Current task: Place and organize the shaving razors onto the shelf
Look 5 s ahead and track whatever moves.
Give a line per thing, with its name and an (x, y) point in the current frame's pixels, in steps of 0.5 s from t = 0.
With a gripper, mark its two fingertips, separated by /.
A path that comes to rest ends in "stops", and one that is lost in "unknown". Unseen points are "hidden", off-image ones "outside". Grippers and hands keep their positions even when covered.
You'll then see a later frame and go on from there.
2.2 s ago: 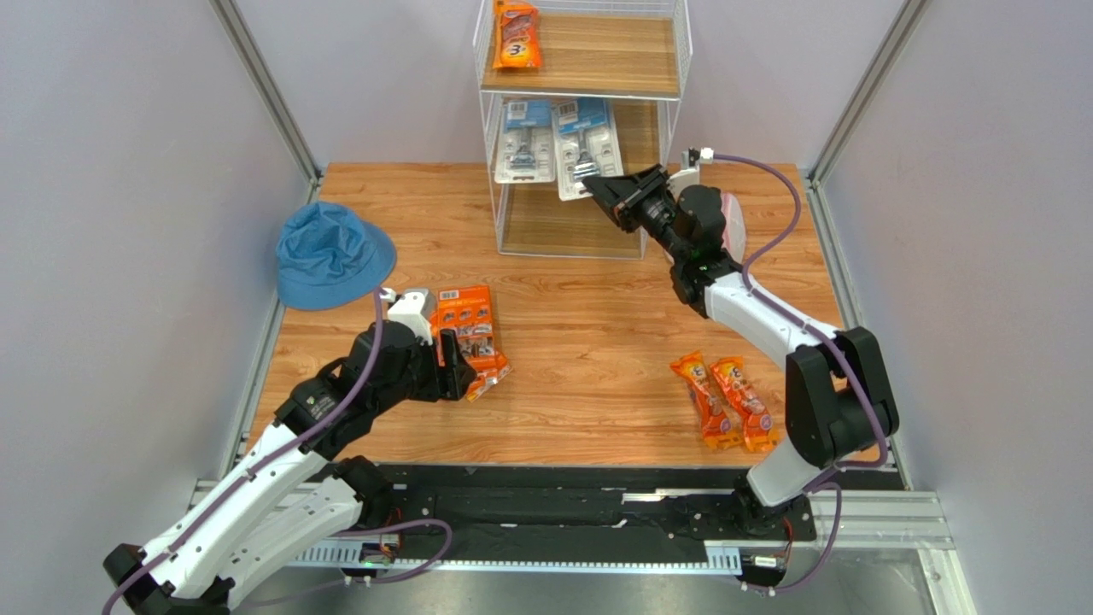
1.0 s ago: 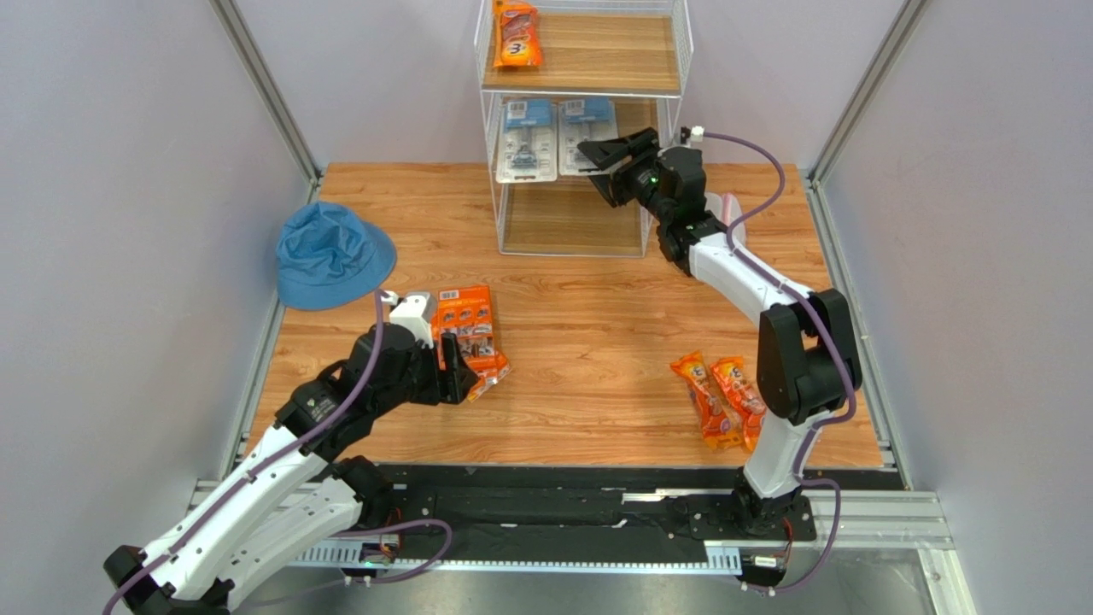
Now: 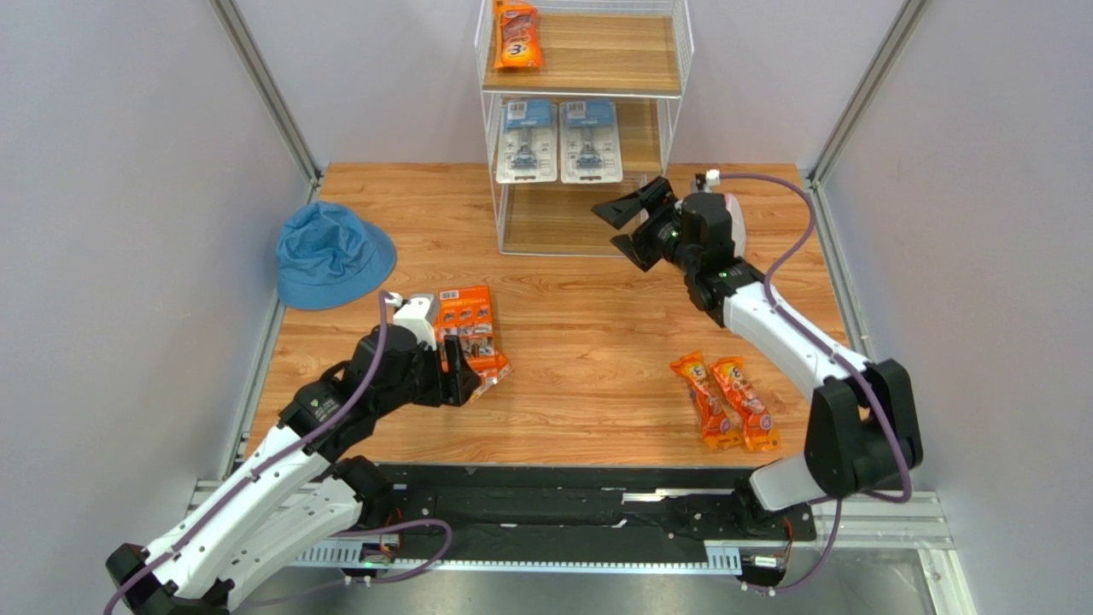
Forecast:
orange razor box: (468, 335) (468, 335) (468, 335) (468, 335) (468, 335) (468, 336) (469, 335) (481, 322) (503, 333) (517, 329) (512, 333)
robot's left gripper: (448, 376)/(479, 378) (448, 377)/(480, 380) (439, 367)/(473, 365) (422, 355)/(452, 344) (435, 348)/(463, 336) (435, 348)/(462, 336) (435, 347)/(462, 335) (437, 335)/(463, 324) (452, 317)/(474, 311) (476, 318)/(491, 313) (490, 320)/(501, 318)
robot's right gripper: (595, 207)/(612, 235) (631, 286)/(653, 311) (631, 309)/(655, 334) (558, 328)/(590, 345) (497, 314)/(522, 330) (479, 312)/(497, 328) (478, 313)/(480, 316) (495, 300)/(497, 304) (514, 309)/(516, 313) (530, 302)/(532, 304) (519, 312)/(521, 314)

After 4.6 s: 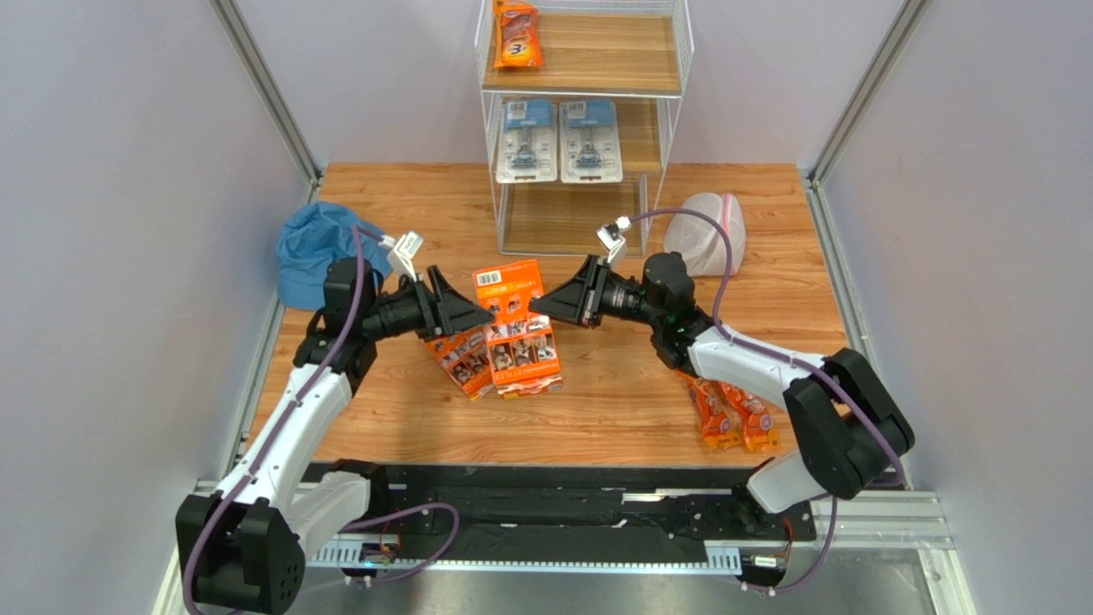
orange razor box: (519, 328) (511, 334) (507, 334) (509, 322) (508, 315) (507, 318) (510, 325) (512, 310) (519, 277) (528, 271) (529, 257)
robot's left gripper: (478, 319)/(492, 314) (491, 321)/(502, 319) (498, 321)/(501, 319) (501, 304)/(504, 303) (503, 299)/(505, 297) (501, 296)/(505, 292) (455, 297)/(486, 289) (400, 318)/(443, 303) (398, 334)/(441, 320) (404, 336)/(446, 323) (409, 338)/(451, 325)
robot's right gripper: (530, 304)/(532, 307) (518, 313)/(520, 314) (517, 313)/(524, 317) (543, 331)/(554, 336) (540, 346)/(546, 350) (532, 350)/(533, 352) (535, 360)/(538, 362) (535, 354)/(539, 356) (531, 294)/(535, 298) (539, 291)/(544, 297) (537, 267)/(541, 273)

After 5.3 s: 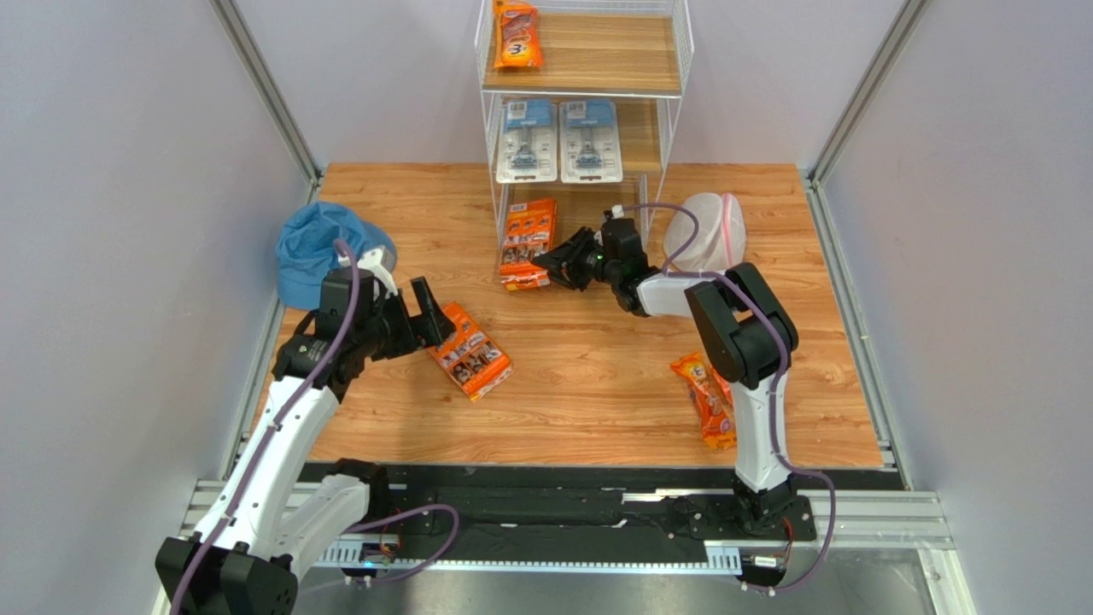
orange razor box: (528, 244) (531, 239) (535, 246) (535, 246) (535, 246) (535, 241) (536, 230) (536, 222) stops
robot's left gripper: (411, 339)/(453, 327) (416, 344)/(456, 333) (425, 351)/(464, 339) (430, 348)/(468, 337) (431, 350)/(469, 339) (431, 350)/(469, 339) (431, 351)/(469, 339) (431, 352)/(469, 340) (431, 352)/(469, 341) (430, 353)/(468, 341) (424, 360)/(463, 343)
robot's right gripper: (536, 259)/(540, 265) (538, 253)/(543, 259) (539, 253)/(553, 273) (540, 271)/(556, 289) (525, 302)/(525, 302) (522, 288)/(522, 288) (532, 270)/(532, 270) (526, 264)/(526, 264) (520, 262)/(520, 262) (517, 274)/(526, 284) (487, 298)/(516, 313)

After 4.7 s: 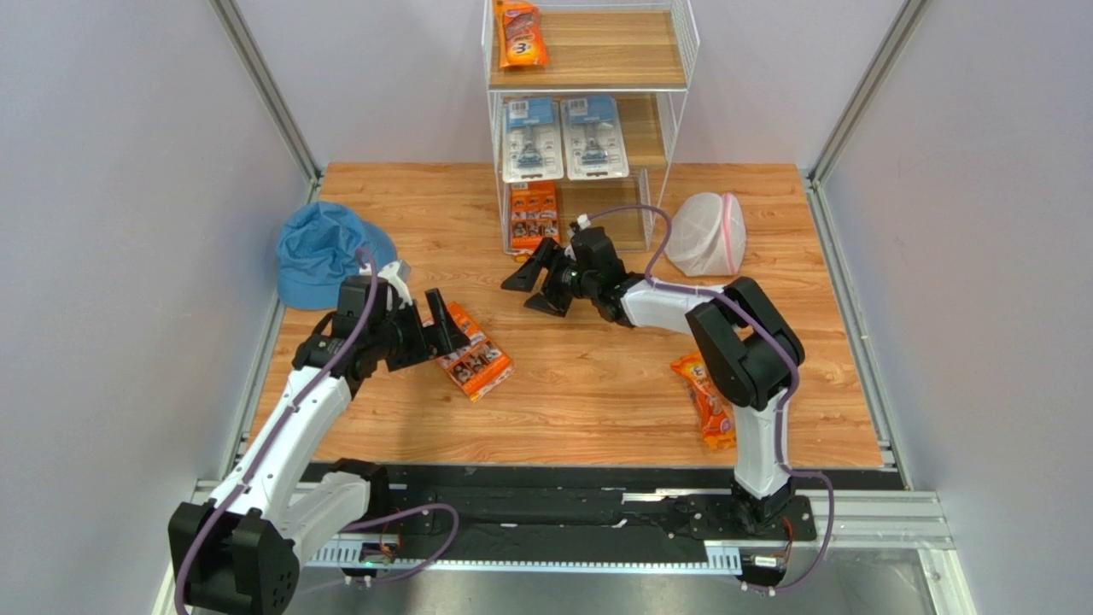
orange razor box: (466, 352) (466, 352) (466, 352) (461, 351) (472, 353) (483, 364) (503, 377) (507, 378) (524, 366) (544, 364) (539, 373)
robot's left gripper: (429, 354)/(467, 341) (424, 385)/(460, 362) (426, 391)/(458, 363) (434, 368)/(460, 339) (460, 337)/(484, 315) (466, 353)/(494, 334) (477, 380)/(504, 361) (476, 386)/(505, 366) (468, 358)/(498, 344) (492, 356)/(511, 349) (511, 357)/(525, 355)
robot's right gripper: (505, 282)/(526, 299) (473, 313)/(505, 325) (472, 318)/(502, 329) (463, 342)/(487, 352) (468, 363)/(488, 377) (481, 370)/(500, 385) (500, 369)/(511, 380) (505, 369)/(509, 373) (518, 354)/(522, 358) (543, 357)/(547, 360) (535, 367)/(539, 370)

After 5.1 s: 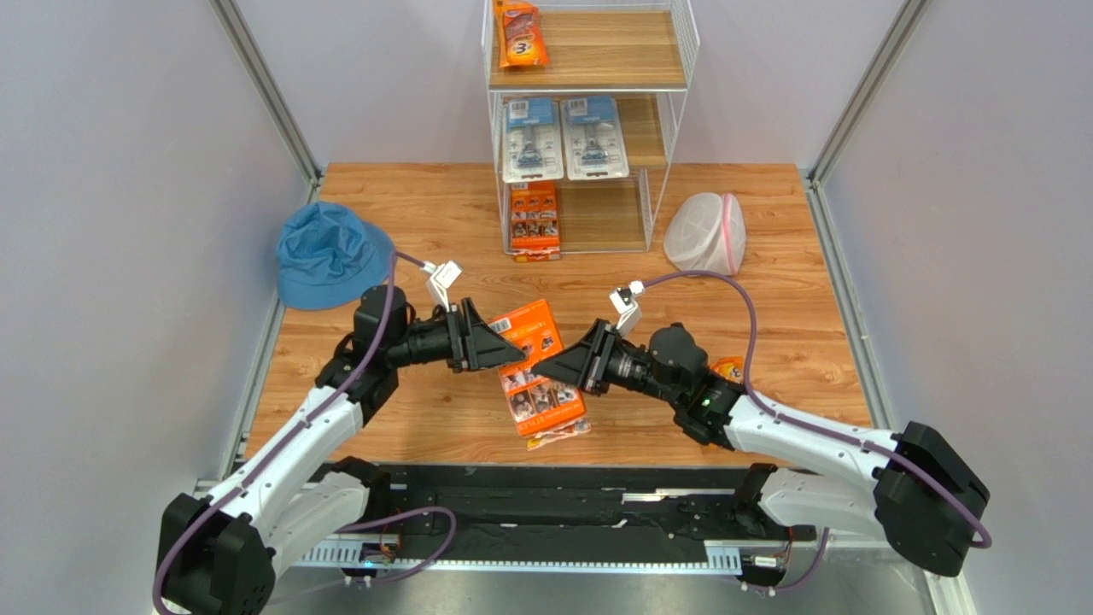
orange razor box: (538, 374) (539, 378) (549, 359) (554, 347) (556, 344) (563, 350) (572, 356) (576, 346) (573, 298) (574, 259) (579, 238)
robot's left gripper: (512, 356)/(525, 354) (523, 354)/(527, 354) (531, 338)/(534, 337) (537, 327)/(539, 325) (539, 324)/(540, 323) (536, 339)/(544, 333) (510, 337)/(531, 333) (488, 350)/(515, 346) (486, 356)/(513, 352) (484, 361)/(512, 358) (486, 368)/(513, 365)
robot's right gripper: (533, 367)/(537, 370) (532, 373)/(546, 379) (573, 382)/(589, 391) (586, 384)/(593, 389) (581, 384)/(583, 386) (587, 390)/(589, 392) (593, 393)/(597, 395) (588, 394)/(594, 398) (589, 326)/(594, 331) (593, 276)/(597, 282) (596, 247)/(599, 253)

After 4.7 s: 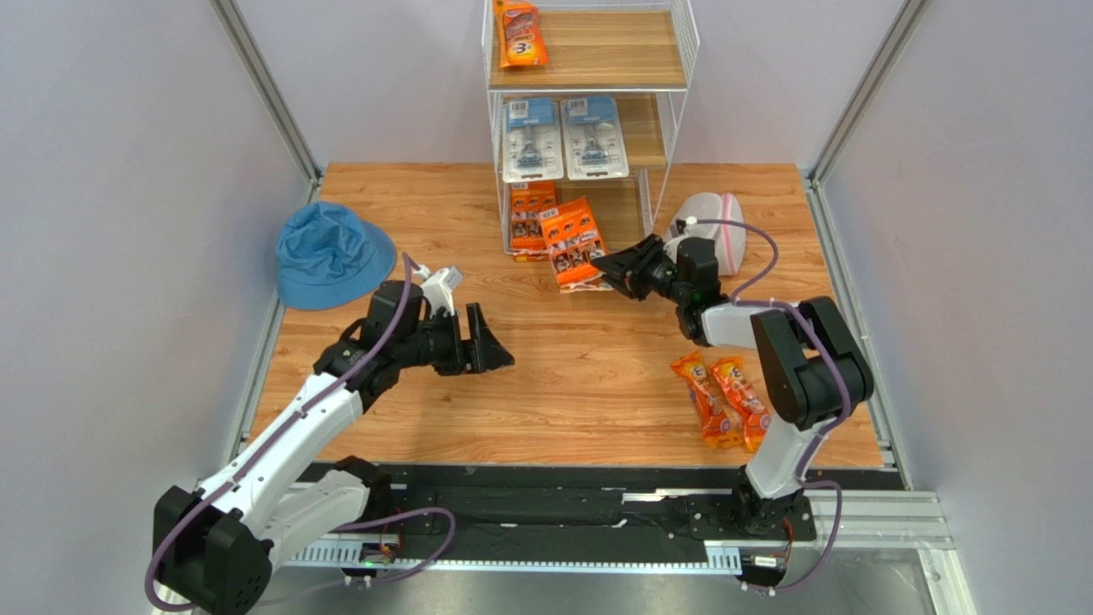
orange razor box: (576, 244) (582, 232) (588, 223) (589, 226) (586, 220) (584, 219) (584, 225) (585, 226) (583, 221) stops
robot's left gripper: (485, 362)/(513, 359) (487, 377)/(513, 374) (487, 377)/(513, 375) (487, 381)/(512, 378) stops
robot's right gripper: (595, 259)/(598, 266) (594, 240)/(597, 247) (604, 234)/(606, 242) (604, 236)/(606, 244) (601, 233)/(603, 240) (595, 225)/(601, 244) (592, 234)/(603, 260) (595, 247)/(605, 271) (591, 240)/(596, 252) (589, 239)/(594, 251) (602, 236)/(608, 248)

